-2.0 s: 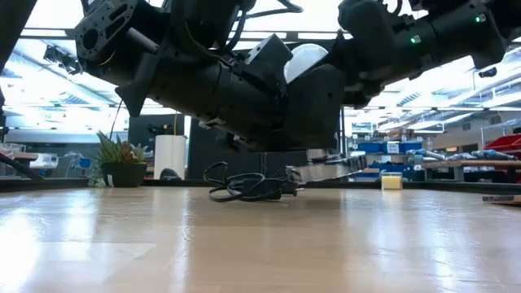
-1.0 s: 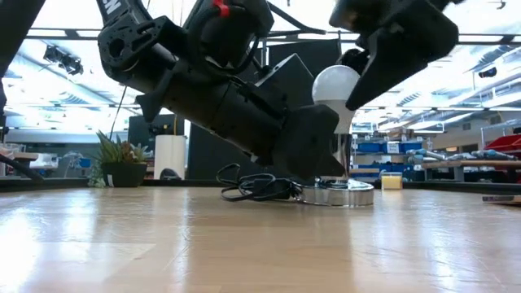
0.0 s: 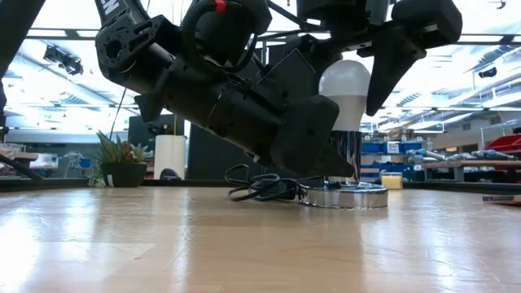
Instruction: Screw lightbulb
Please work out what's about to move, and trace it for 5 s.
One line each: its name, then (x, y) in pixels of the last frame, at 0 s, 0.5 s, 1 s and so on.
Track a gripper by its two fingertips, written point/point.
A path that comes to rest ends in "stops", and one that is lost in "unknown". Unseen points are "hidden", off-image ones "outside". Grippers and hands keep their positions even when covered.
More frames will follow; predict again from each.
white light bulb: (344, 94) (338, 97) (331, 99) (324, 102) (328, 105) (332, 105) (336, 104) (340, 104) (339, 106) (338, 107) (346, 104)
robot's left gripper: (334, 169)/(349, 173) (330, 169)/(347, 171) (323, 165)/(342, 163) (319, 166)/(338, 164) (319, 167)/(337, 167) (321, 173)/(338, 175) (325, 174)/(342, 175) (321, 159)/(349, 156) (334, 170)/(358, 169) (339, 168)/(357, 167) (350, 170)/(367, 168)
robot's right gripper: (372, 114)/(321, 115) (351, 116)/(325, 120) (317, 115)/(324, 124) (318, 108)/(326, 120) (360, 70)/(345, 89) (386, 105)/(368, 113) (359, 125)/(348, 133) (357, 120)/(346, 131) (343, 125)/(340, 137) (342, 129)/(338, 137) (331, 106)/(321, 119)

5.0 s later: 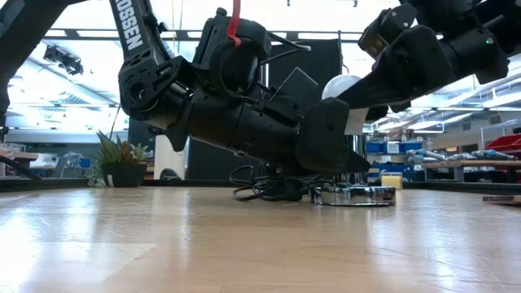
white light bulb: (346, 104) (346, 104) (349, 97) (351, 91) (352, 89) (366, 95) (387, 89) (409, 82) (412, 82) (407, 81) (402, 79)
chrome lamp base with socket: (353, 178) (352, 178) (349, 170) (347, 162) (351, 156) (359, 167) (376, 169) (393, 168) (395, 168) (396, 168) (400, 163)
black power cord: (273, 186) (273, 186) (270, 186) (268, 186) (275, 186) (280, 186) (291, 187) (306, 187) (307, 187) (310, 187) (321, 187)
robot's left gripper: (350, 170)/(367, 168) (349, 170)/(367, 168) (340, 165)/(358, 162) (341, 147)/(362, 140) (346, 142)/(368, 136) (355, 158)/(375, 157) (380, 153)/(399, 149) (392, 155)/(413, 150) (393, 154)/(414, 150) (393, 153)/(413, 150) (393, 150)/(414, 144)
robot's right gripper: (331, 106)/(321, 119) (327, 106)/(320, 114) (321, 108)/(322, 118) (319, 98)/(331, 114) (323, 91)/(326, 112) (374, 111)/(352, 117) (400, 92)/(355, 101) (442, 99)/(372, 113) (440, 108)/(375, 110) (424, 105)/(373, 112) (390, 95)/(375, 116)

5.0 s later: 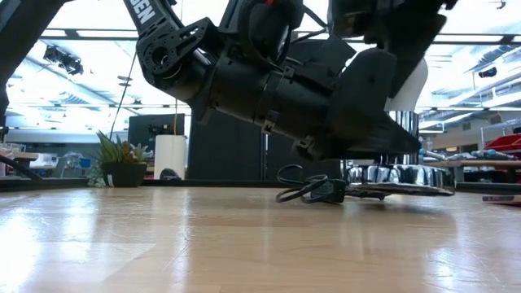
white light bulb: (402, 79) (395, 76) (392, 78) (395, 85) (398, 85) (400, 86) (395, 84) (392, 81) (383, 89) (375, 98) (371, 101)
chrome lamp base with socket: (400, 163) (397, 158) (394, 159) (392, 167) (392, 168) (392, 169) (394, 167) (393, 161) (385, 169) (377, 176) (374, 179)
black power cord: (321, 187) (322, 187) (322, 187) (317, 187) (318, 187) (318, 187) (329, 186) (347, 184) stops
robot's left gripper: (393, 150)/(414, 144) (389, 147)/(411, 139) (386, 152)/(408, 145) (385, 156)/(407, 152) (387, 156)/(408, 152) (387, 157)/(408, 153) (387, 156)/(408, 151) (383, 152)/(405, 146) (382, 152)/(404, 146) (374, 164)/(396, 161) (366, 173)/(387, 174)
robot's right gripper: (390, 95)/(375, 116) (372, 99)/(388, 120) (380, 70)/(374, 104) (439, 90)/(374, 96) (434, 112)/(363, 106) (418, 114)/(368, 113) (407, 106)/(368, 117) (372, 99)/(384, 121) (368, 95)/(391, 121) (419, 82)/(417, 103) (471, 114)/(447, 120)

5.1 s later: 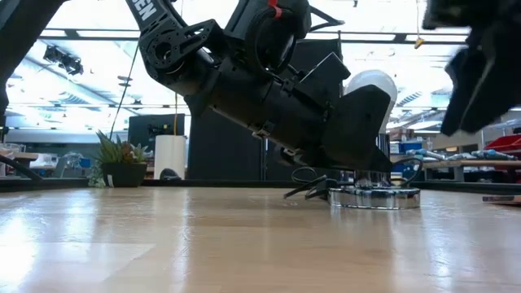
white light bulb: (371, 101) (364, 100) (335, 95) (332, 94) (328, 94) (321, 99) (315, 103) (313, 103) (311, 104) (272, 106) (262, 107)
chrome lamp base with socket: (374, 179) (366, 180) (333, 179) (332, 179) (329, 179) (322, 179) (315, 178) (314, 178) (312, 178) (273, 177) (262, 177)
black power cord: (346, 183) (344, 183) (338, 180) (337, 180) (336, 180) (336, 180) (337, 180) (338, 180) (340, 180) (337, 181) (335, 181)
robot's left gripper: (366, 173)/(387, 174) (357, 174)/(379, 175) (322, 180)/(341, 186) (313, 174)/(337, 181) (295, 119)/(317, 119) (300, 87)/(307, 99) (283, 43)/(292, 61) (268, 37)/(278, 35) (274, 40)/(268, 36) (270, 55)/(257, 58) (270, 75)/(245, 83)
robot's right gripper: (466, 130)/(445, 132) (446, 173)/(433, 170) (423, 157)/(406, 161) (397, 161)/(389, 166) (383, 145)/(368, 156) (366, 147)/(350, 159) (328, 149)/(327, 155) (324, 138)/(320, 146) (342, 142)/(332, 152) (303, 102)/(296, 113) (312, 136)/(302, 143)

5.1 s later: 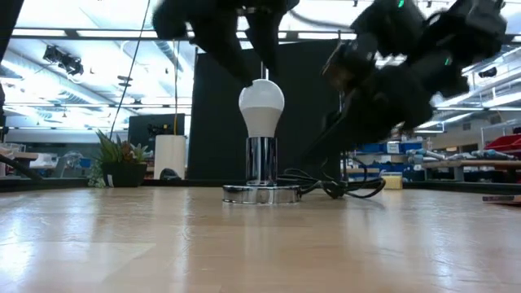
white light bulb: (261, 107) (245, 109) (229, 111) (228, 111) (229, 111) (230, 111) (230, 111) (230, 111) (238, 111) (248, 111) (258, 112)
chrome lamp base with socket: (261, 177) (244, 177) (227, 177) (227, 177) (228, 177) (228, 177) (228, 177) (228, 177) (237, 177) (247, 177) (258, 177)
black power cord: (335, 181) (324, 183) (305, 183) (309, 184) (307, 183) (306, 182) (306, 182) (306, 182) (313, 182) (321, 181) (330, 181)
robot's left gripper: (274, 78)/(249, 88) (260, 90)/(236, 99) (248, 94)/(227, 102) (238, 50)/(221, 52) (210, 48)/(201, 45) (174, 115)/(173, 118) (187, 146)/(194, 147) (212, 161)/(220, 166) (240, 164)/(252, 168) (253, 165)/(264, 166) (256, 166)/(267, 166)
robot's right gripper: (308, 153)/(299, 158) (273, 176)/(269, 180) (281, 163)/(277, 167) (319, 177)/(309, 179) (320, 86)/(311, 105) (310, 74)/(306, 88) (271, 86)/(273, 99) (249, 63)/(258, 80) (267, 70)/(276, 86) (269, 74)/(279, 90) (285, 88)/(296, 101)

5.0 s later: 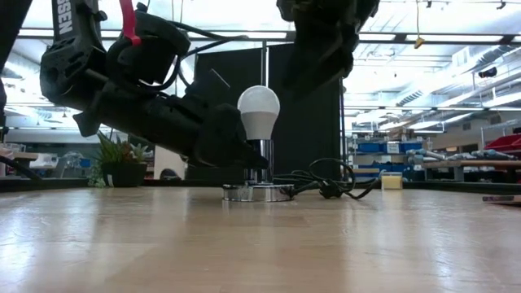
robot's left gripper: (256, 166)/(267, 166) (256, 166)/(267, 165) (255, 167)/(266, 167) (257, 165)/(268, 163) (253, 162)/(265, 162) (253, 163)/(266, 162) (254, 164)/(267, 161) (251, 173)/(266, 173) (251, 171)/(268, 170) (244, 154)/(259, 156) (238, 142)/(250, 142)
robot's right gripper: (285, 88)/(296, 101) (286, 86)/(294, 98) (284, 85)/(293, 99) (300, 86)/(304, 103) (321, 75)/(322, 93) (282, 37)/(295, 59) (262, 60)/(274, 79) (263, 69)/(273, 86) (257, 58)/(269, 77) (293, 61)/(292, 79) (292, 78)/(288, 96)

